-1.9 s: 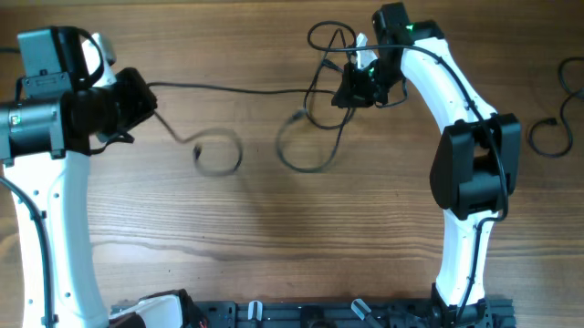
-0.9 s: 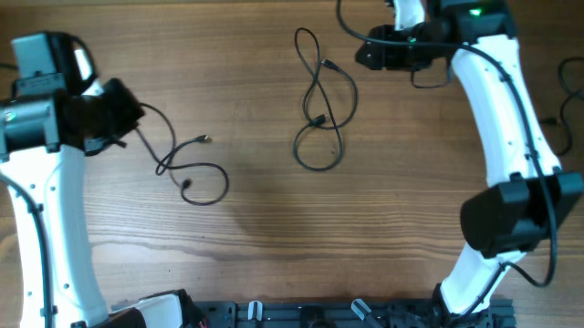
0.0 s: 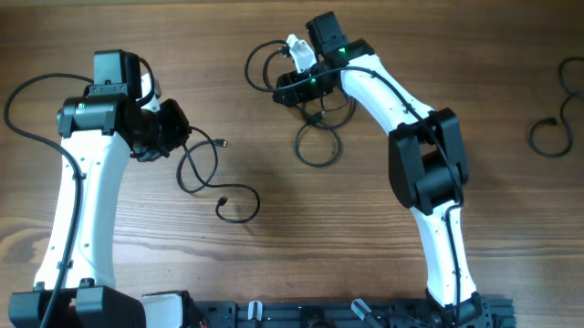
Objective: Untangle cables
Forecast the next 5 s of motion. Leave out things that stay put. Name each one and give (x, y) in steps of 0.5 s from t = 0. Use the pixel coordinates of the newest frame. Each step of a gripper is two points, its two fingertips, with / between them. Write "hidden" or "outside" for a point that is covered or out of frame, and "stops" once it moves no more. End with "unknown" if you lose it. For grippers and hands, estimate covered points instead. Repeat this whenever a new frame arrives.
black cable with silver plug: (214, 175) (214, 173) (214, 171) (214, 170) (214, 170) (227, 162) (296, 131) (278, 170) (278, 170) (278, 177) (341, 167)
black looped cable: (323, 106) (334, 106) (489, 59) (529, 70) (529, 72) (529, 70) stops
robot's left gripper: (184, 135)/(185, 135) (184, 134)/(184, 134) (184, 130)/(184, 130) (184, 130)/(184, 130) (184, 132)/(184, 131) (198, 121)/(198, 121) (262, 86)/(263, 85) (191, 144)/(233, 126) (121, 161)/(152, 124) stops
robot's right gripper: (274, 100)/(293, 94) (282, 109)/(282, 109) outside outside outside (523, 25)/(573, 41) (421, 60)/(463, 51) (342, 74)/(377, 76) (270, 142)/(298, 143) (237, 148)/(258, 160) (254, 158)/(254, 158)

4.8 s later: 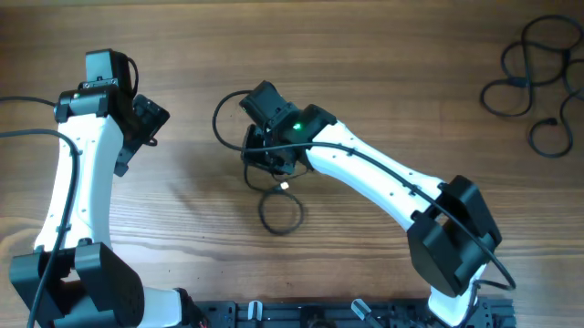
black cable with silver plug: (277, 181) (435, 146) (533, 128) (540, 136) (533, 145) stops
robot's left gripper: (122, 161)/(153, 124) (122, 161)/(153, 124) (122, 161)/(153, 124) (123, 161)/(153, 124) (131, 142)/(167, 110) (138, 114)/(180, 93) stops
robot's right gripper: (247, 158)/(257, 162) (355, 84)/(355, 84) (574, 79)/(575, 80) (556, 62)/(575, 104) (578, 52)/outside (418, 93)/(467, 82) (400, 123)/(446, 122) (405, 116)/(454, 116) (419, 132)/(475, 119) (409, 163)/(462, 149) (403, 174)/(451, 163)

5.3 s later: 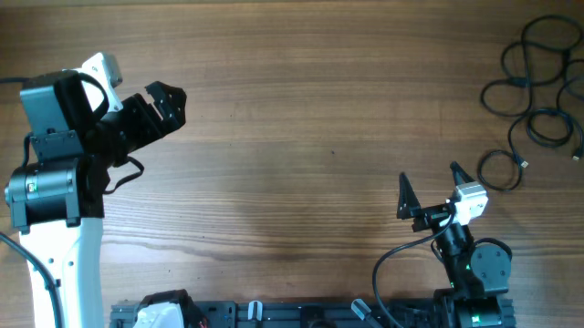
robot's left gripper: (139, 115)/(181, 94) (139, 115)/(181, 94) (116, 112)/(166, 94) (134, 146)/(181, 138) (142, 166)/(189, 163) (146, 169)/(194, 167) (155, 176)/(200, 172) stops

